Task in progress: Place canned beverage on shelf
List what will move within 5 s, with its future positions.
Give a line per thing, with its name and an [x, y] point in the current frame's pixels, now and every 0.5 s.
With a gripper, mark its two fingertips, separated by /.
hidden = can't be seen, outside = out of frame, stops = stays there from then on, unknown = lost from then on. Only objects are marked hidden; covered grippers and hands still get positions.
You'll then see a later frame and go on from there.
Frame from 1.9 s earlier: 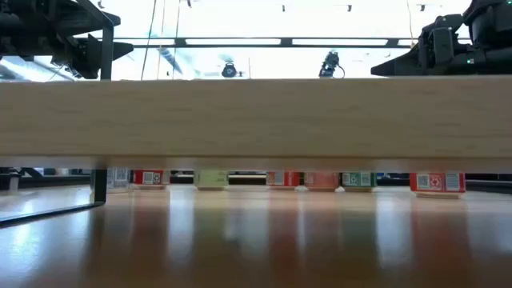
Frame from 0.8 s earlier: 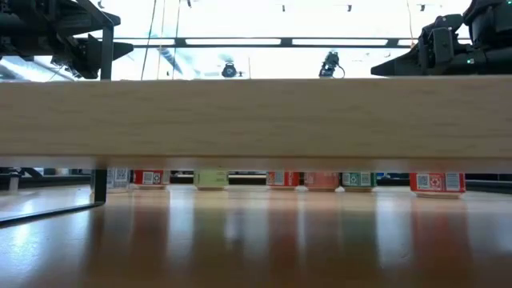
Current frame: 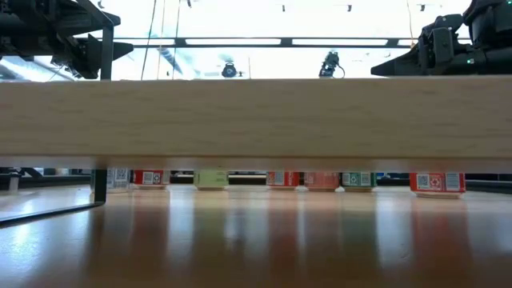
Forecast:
left gripper: [121, 20]/[134, 47] [122, 19]/[134, 52] [123, 18]/[134, 56] [120, 10]/[134, 51] [140, 23]/[147, 56] [165, 42]/[166, 64] [185, 75]/[190, 75] [192, 105]/[201, 106] [195, 122]/[206, 126] [197, 136]/[211, 142] [206, 148]/[213, 154]
right gripper: [370, 70]/[371, 73] [370, 69]/[371, 72] [370, 68]/[371, 72] [370, 65]/[370, 68] [372, 51]/[369, 70] [374, 33]/[365, 64] [355, 48]/[354, 71] [350, 55]/[350, 72] [350, 52]/[350, 70] stops

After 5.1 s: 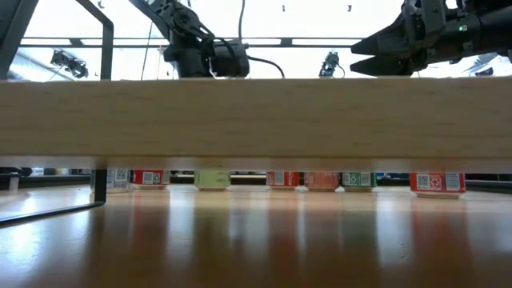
light green can: [213, 160] [219, 122] [216, 50] [195, 28] [162, 38] [162, 43] [166, 43] stops
left gripper: [208, 150]/[213, 156] [215, 113]/[221, 122] [204, 49]/[216, 63] [180, 34]/[198, 49] [148, 52]/[170, 66] [154, 54]/[173, 68] [166, 16]/[181, 42] outside outside outside outside
right gripper: [350, 49]/[350, 67] [354, 53]/[350, 70] [368, 41]/[354, 62] [375, 35]/[357, 58] [378, 32]/[358, 57] stops

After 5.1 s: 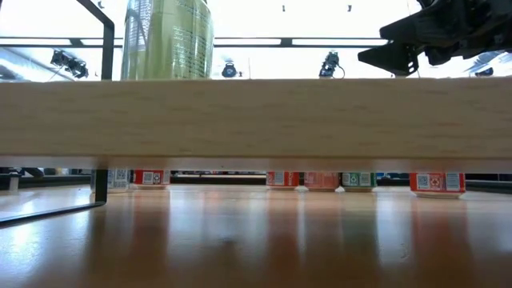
left gripper: outside outside outside outside outside outside outside outside outside [148, 54]/[162, 69] [141, 64]/[157, 78]

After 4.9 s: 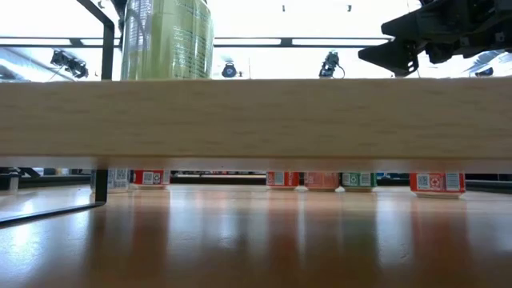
silver and blue can: [111, 158] [111, 158] [111, 158] [111, 158] [111, 158] [111, 158] [111, 158] [111, 158] hidden hidden [224, 38]
left gripper: [143, 62]/[158, 77] [135, 70]/[153, 84] [123, 69]/[146, 84] [119, 67]/[144, 82] [126, 62]/[147, 79] [118, 71]/[143, 88] [110, 104]/[137, 114] [102, 138]/[127, 146] [122, 112]/[144, 121] [150, 70]/[168, 83] [226, 14]/[219, 34]
right gripper: [381, 28]/[358, 54] [378, 31]/[357, 56] [375, 36]/[356, 59] stops

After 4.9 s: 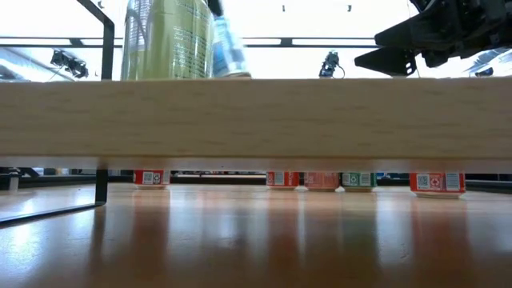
light green can: [168, 43] [168, 43] [164, 43] [158, 43] stops
silver and blue can: [215, 38] [258, 36] [269, 38] [246, 43] [246, 43] [250, 42] stops
left gripper: [218, 15]/[210, 34] [258, 7]/[252, 30] [267, 15]/[266, 38] [242, 34]/[247, 52] [246, 33]/[248, 50] [260, 10]/[255, 33] outside outside outside [158, 62]/[174, 73] [153, 87]/[171, 97]
right gripper: [374, 38]/[354, 62] [373, 45]/[354, 66] [372, 50]/[354, 68] [372, 50]/[354, 68] [372, 50]/[354, 68] [372, 50]/[354, 68] [373, 48]/[355, 67] [375, 48]/[356, 69] [374, 50]/[356, 71] [370, 54]/[355, 75] [375, 49]/[357, 72]

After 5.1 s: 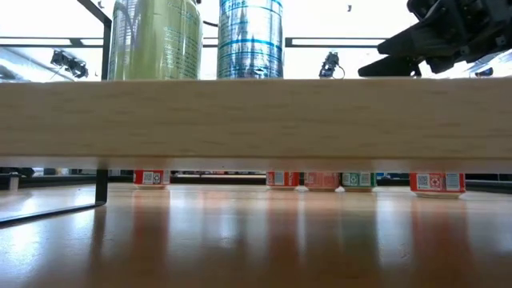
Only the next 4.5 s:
red can: [152, 158] [152, 158] [152, 158] [152, 158] [152, 158] [153, 156] [184, 118] [224, 66] hidden hidden
left gripper: [151, 93]/[170, 103] [149, 110]/[167, 118] [147, 114]/[166, 123] [145, 123]/[164, 132] [143, 143]/[160, 150] [147, 147]/[161, 153] [178, 109]/[190, 119] [219, 56]/[229, 71] outside outside

